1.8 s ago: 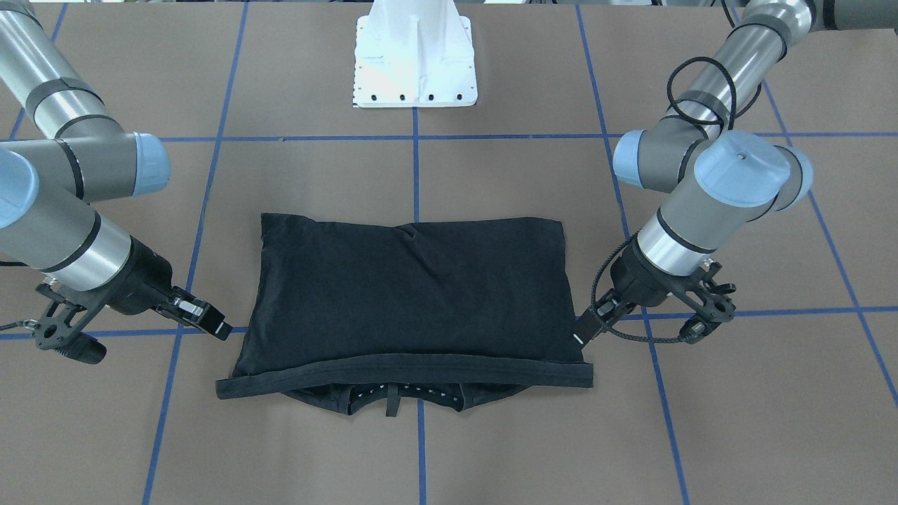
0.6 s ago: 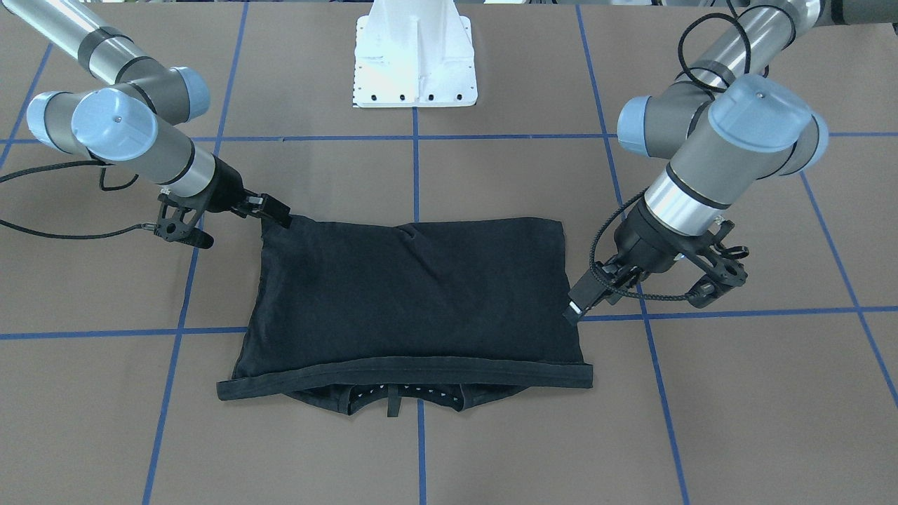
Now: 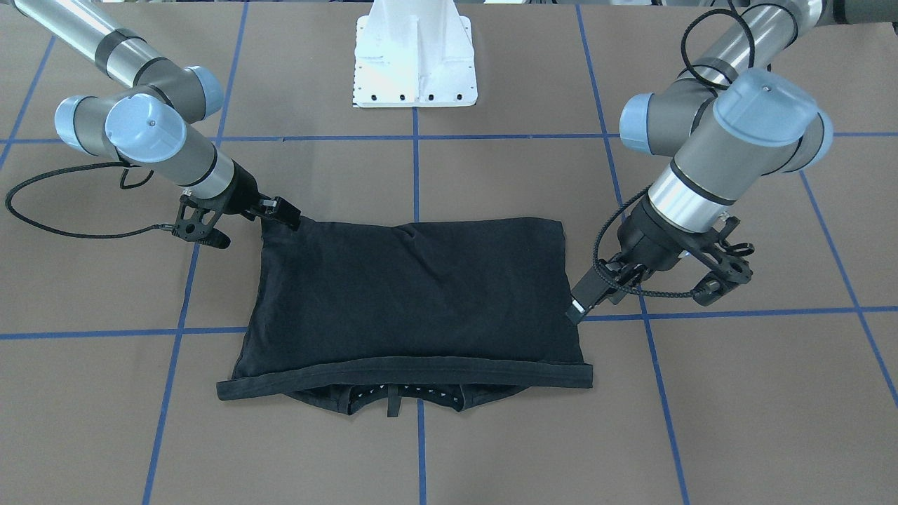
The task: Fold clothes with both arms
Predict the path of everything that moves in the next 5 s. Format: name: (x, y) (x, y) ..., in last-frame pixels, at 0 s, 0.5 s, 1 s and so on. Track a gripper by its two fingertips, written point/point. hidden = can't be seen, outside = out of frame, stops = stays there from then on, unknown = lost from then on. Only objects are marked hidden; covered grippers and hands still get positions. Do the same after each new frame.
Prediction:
black folded shirt: (411, 309) (411, 307) (410, 305) (407, 291) (398, 241) (397, 227) (396, 219) stops
robot's left gripper: (609, 302)/(572, 319) (611, 304)/(574, 322) (612, 305)/(575, 323) (615, 307)/(579, 325) (619, 307)/(583, 325) (616, 304)/(579, 322) (583, 263)/(545, 275) (565, 235)/(529, 245) (561, 233)/(529, 242) (556, 235)/(529, 243) (553, 238)/(527, 246)
robot's right gripper: (297, 225)/(258, 216) (294, 229)/(258, 221) (283, 230)/(273, 227) (283, 185)/(283, 185) (322, 90)/(321, 90) (342, 46)/(338, 47) (329, 93)/(292, 98) (307, 129)/(267, 133) stops

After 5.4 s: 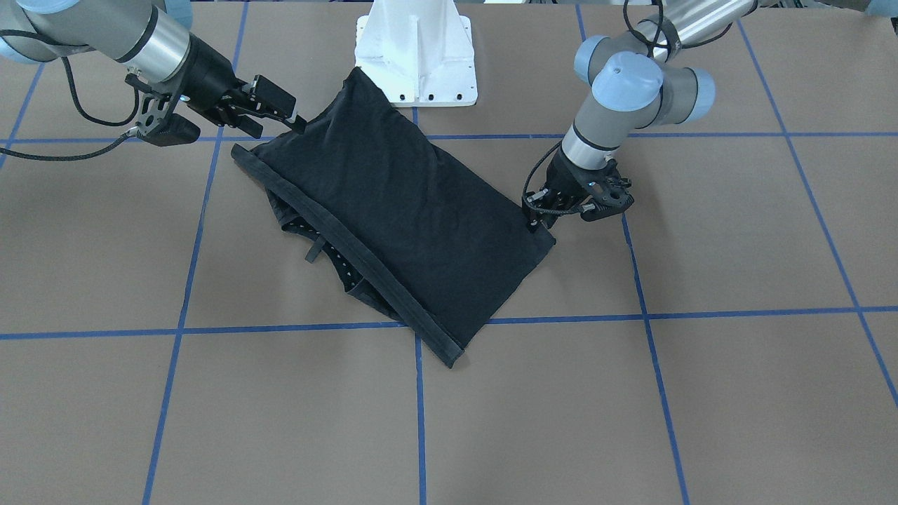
black folded shirt: (396, 216) (396, 216) (396, 216) (396, 216) (396, 216) (396, 216) (396, 216) (397, 219) (410, 255) (424, 291) (427, 298)
robot's left gripper: (546, 226)/(528, 231) (539, 215)/(539, 215) (553, 222)/(538, 227) (563, 226)/(526, 239) (558, 237)/(527, 249) (556, 242)/(532, 251) (544, 243)/(539, 245) (543, 244)/(542, 245) (558, 318)/(557, 318) (533, 400)/(532, 401) (526, 420)/(516, 424)
robot's right gripper: (303, 128)/(263, 134) (302, 128)/(262, 133) (301, 130)/(261, 135) (300, 132)/(261, 136) (300, 132)/(261, 136) (301, 132)/(261, 136) (300, 132)/(260, 136) (297, 132)/(258, 137) (294, 133)/(255, 137) (286, 136)/(247, 140) (281, 140)/(242, 144)

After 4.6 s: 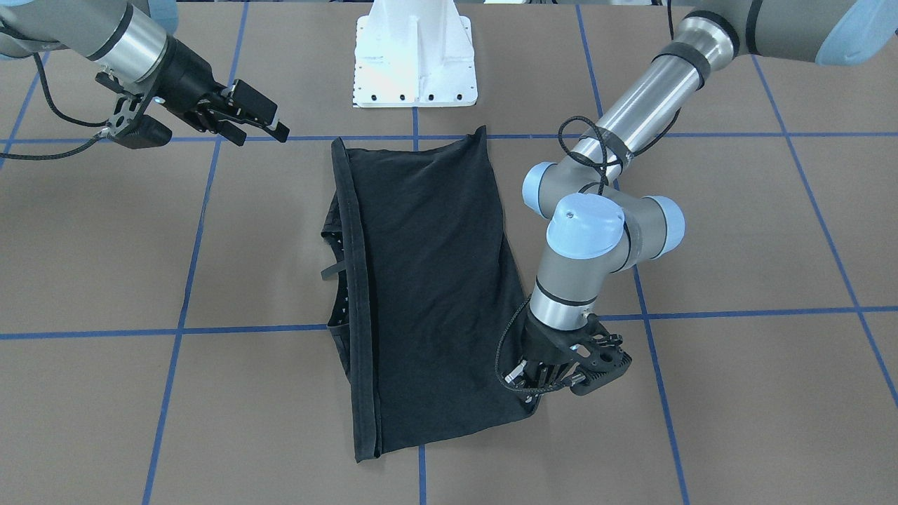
robot's left gripper: (529, 406)/(528, 406) (530, 418)/(512, 425) (559, 379)/(512, 390) (611, 307)/(563, 314) (645, 251)/(598, 254) (657, 243)/(611, 246) (657, 243)/(611, 247) (654, 244)/(609, 247) (653, 244)/(607, 247) (650, 244)/(604, 246) (645, 244)/(598, 247)
robot's right gripper: (285, 137)/(246, 141) (280, 141)/(241, 144) (293, 156)/(252, 161) (313, 160)/(263, 167) (343, 152)/(293, 161) (366, 169)/(319, 179) (372, 176)/(327, 185) (369, 177)/(325, 185) (365, 177)/(321, 185) (360, 179)/(315, 186) (355, 180)/(310, 186)

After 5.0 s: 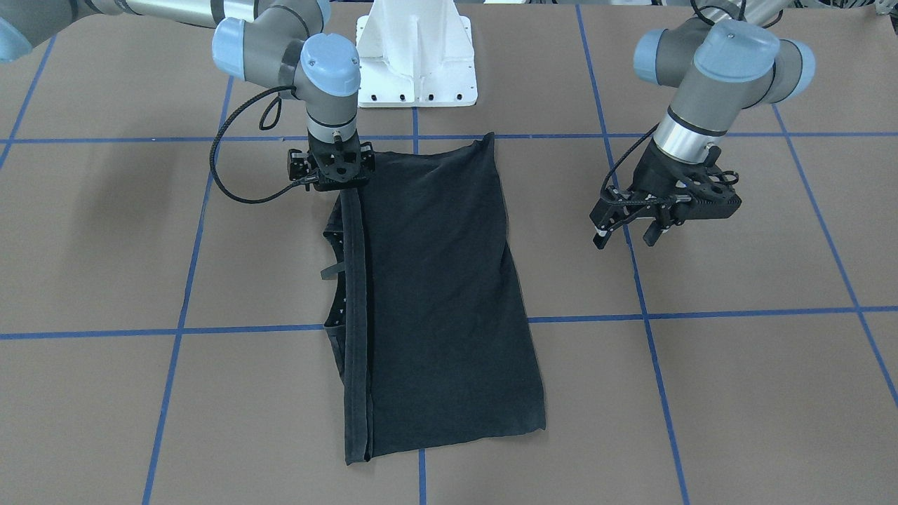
robot's right gripper: (355, 180)/(310, 186) (357, 179)/(312, 185) (357, 181)/(312, 187) (348, 185)/(303, 190) (313, 191)/(266, 194) (304, 179)/(255, 185) (333, 164)/(287, 172) (341, 162)/(296, 171) (339, 168)/(295, 177) (328, 180)/(283, 187) (307, 190)/(260, 195)

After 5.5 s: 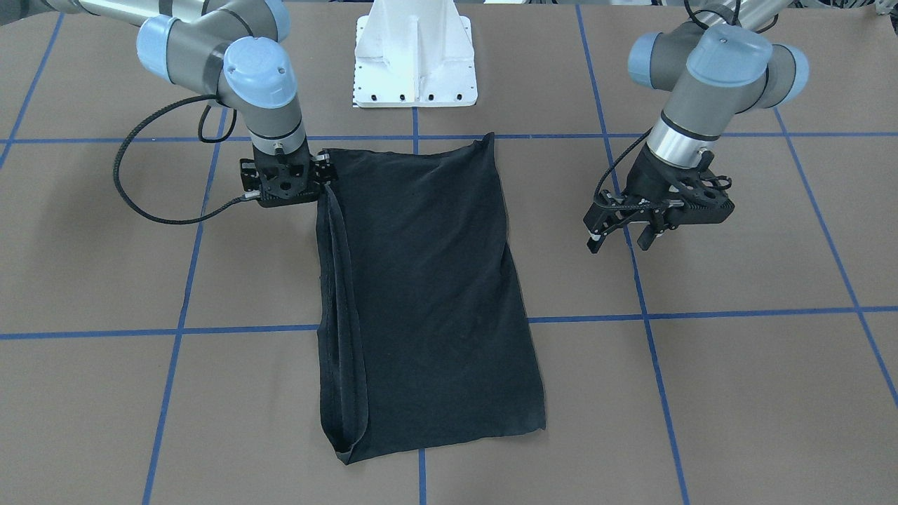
robot's left gripper: (639, 248)/(593, 251) (640, 249)/(593, 252) (638, 249)/(592, 251) (637, 248)/(591, 250) (636, 247)/(589, 249) (636, 248)/(590, 250) (635, 246)/(588, 247) (633, 236)/(585, 234) (632, 226)/(583, 222) stops
robot's right gripper: (322, 189)/(273, 196) (357, 203)/(310, 211) (345, 208)/(298, 214) (337, 210)/(290, 215) (318, 218)/(270, 224) (304, 220)/(255, 226) (320, 225)/(268, 233) (351, 264)/(302, 274) (352, 282)/(302, 293) (332, 294)/(282, 306) (302, 307)/(249, 320)

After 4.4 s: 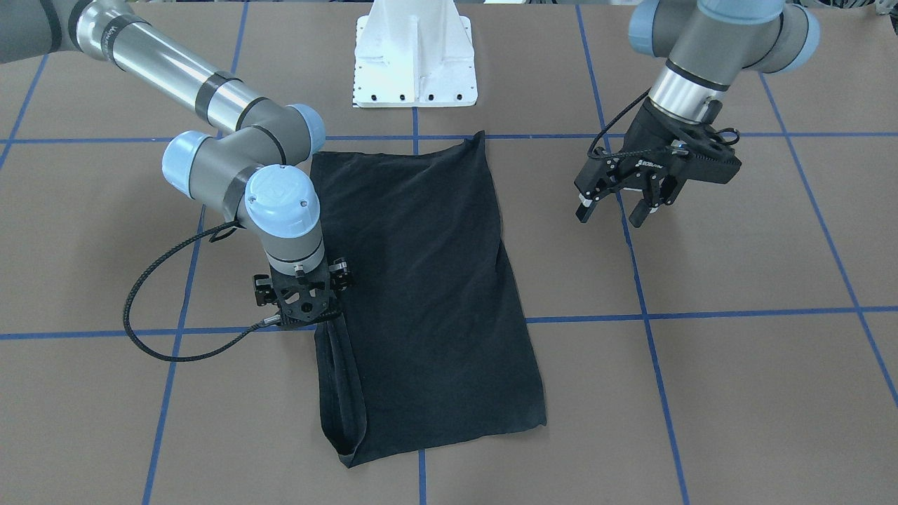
robot's left gripper: (631, 226)/(582, 221) (628, 225)/(579, 220) (629, 225)/(580, 220) (608, 204)/(561, 199) (531, 157)/(492, 154) (498, 140)/(462, 142) (498, 148)/(463, 153) (486, 138)/(453, 142) (482, 140)/(454, 143) (480, 141)/(456, 144) (467, 143)/(463, 143)
robot's right gripper: (336, 293)/(285, 305) (308, 305)/(256, 318) (288, 312)/(233, 326) (301, 276)/(245, 289) (315, 211)/(260, 224) (317, 191)/(263, 204) (319, 191)/(265, 204) (318, 191)/(265, 204) (318, 191)/(264, 204) (317, 191)/(263, 204) (310, 192)/(256, 204)

